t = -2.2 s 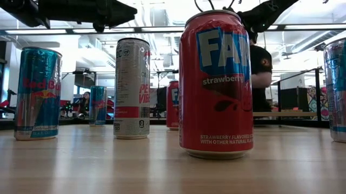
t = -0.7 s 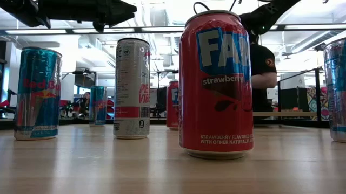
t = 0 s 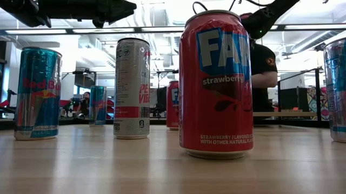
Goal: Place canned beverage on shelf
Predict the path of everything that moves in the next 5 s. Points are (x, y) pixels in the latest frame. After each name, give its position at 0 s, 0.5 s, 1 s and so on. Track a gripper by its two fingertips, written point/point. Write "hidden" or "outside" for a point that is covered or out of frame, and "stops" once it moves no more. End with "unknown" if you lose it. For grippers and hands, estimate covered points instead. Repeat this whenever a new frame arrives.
robot's left gripper: (133, 12)/(136, 7) (133, 10)/(135, 3) (135, 5)/outside (142, 8)/outside (142, 6)/outside (143, 7)/outside (143, 7)/outside (143, 7)/outside (143, 7)/outside (143, 5)/outside (151, 8)/outside
robot's right gripper: (197, 79)/(197, 79) (202, 43)/(202, 43) (208, 29)/(208, 29) (210, 37)/(210, 37) (208, 68)/(208, 68) (198, 77)/(198, 77) (194, 76)/(194, 76) (192, 77)/(192, 77) (193, 68)/(193, 68) (204, 33)/(204, 33) (230, 23)/(230, 23)

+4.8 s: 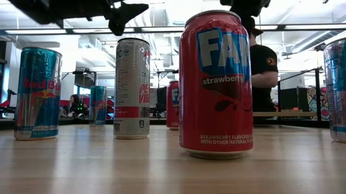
robot's left gripper: (147, 6)/outside (148, 15)/(146, 3) (136, 33)/(132, 26) (135, 36)/(131, 27) (133, 44)/(130, 35) (131, 52)/(127, 44) (132, 63)/(131, 61) (133, 72)/(133, 72) (135, 84)/(137, 86) stops
robot's right gripper: (223, 27)/(223, 27) (249, 28)/(249, 28) (255, 31)/(255, 31) (232, 19)/(232, 19) (229, 20)/(229, 20) (228, 18)/(228, 18) stops

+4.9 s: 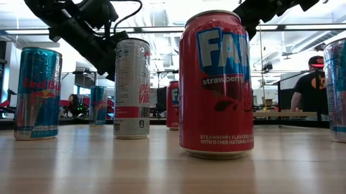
dark red soda can: hidden hidden hidden (159, 24) (165, 21) (172, 23) (174, 20) (170, 89) (171, 117) stops
white Celsius can: (132, 88) (132, 88) (132, 88) (132, 88) (132, 88) (132, 88) (132, 88) (123, 87) (119, 87) stops
robot's left gripper: (134, 86)/(135, 88) (138, 44)/(139, 42) (145, 9)/outside (155, 9)/outside (162, 4)/outside (171, 4)/outside outside outside outside outside outside
robot's right gripper: (227, 19)/(227, 19) (222, 20)/(222, 20) (214, 11)/(214, 11) (206, 12)/(205, 21) (192, 4)/(190, 27) (188, 1)/(184, 25) (179, 3)/(175, 24) (177, 4)/(173, 26) (189, 25)/(181, 41) (188, 39)/(179, 52) (189, 57)/(174, 64)

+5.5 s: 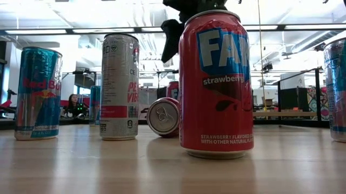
dark red soda can: (169, 117) (170, 117) (168, 117) (166, 117) (167, 117) (167, 117) (169, 77) (172, 29) (192, 14) (212, 27) (217, 24)
robot's right gripper: (184, 63)/(166, 62) (190, 96)/(168, 91) (191, 111)/(166, 105) (193, 131)/(170, 124) (192, 128)/(170, 121) (191, 127)/(172, 121) (189, 105)/(173, 100) (184, 40)/(174, 43) (192, 25)/(188, 31) (206, 38)/(212, 43) outside/(209, 9)

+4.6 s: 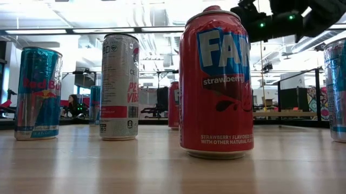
dark red soda can: (216, 31) (217, 23) (216, 16) (214, 14) (213, 13) (211, 12) (195, 7) (159, 4) stops
robot's left gripper: outside outside outside outside outside outside outside (161, 1)/outside stops
robot's right gripper: (207, 35)/(213, 42) outside/(208, 6) outside/(206, 8) outside/(205, 10) (206, 4)/(205, 15) (206, 5)/(204, 19) (203, 1)/(202, 17) outside outside outside outside

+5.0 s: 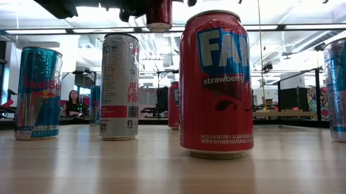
dark red soda can: (159, 5) (193, 12) hidden hidden hidden hidden (243, 86) hidden hidden hidden hidden
robot's left gripper: (160, 3)/outside outside outside (147, 6)/outside (149, 12)/(155, 4) (146, 10)/(151, 2) (147, 10)/(152, 4) (146, 8)/(152, 1) (147, 12)/(152, 5) stops
robot's right gripper: outside (182, 5)/(188, 12) (216, 38)/(223, 45) (225, 55)/(234, 60) (222, 57)/(231, 63) (227, 66)/(236, 71) (233, 69)/(241, 73) (219, 75)/(230, 76) (221, 78)/(232, 80) (222, 81)/(233, 83) (222, 82)/(234, 84)

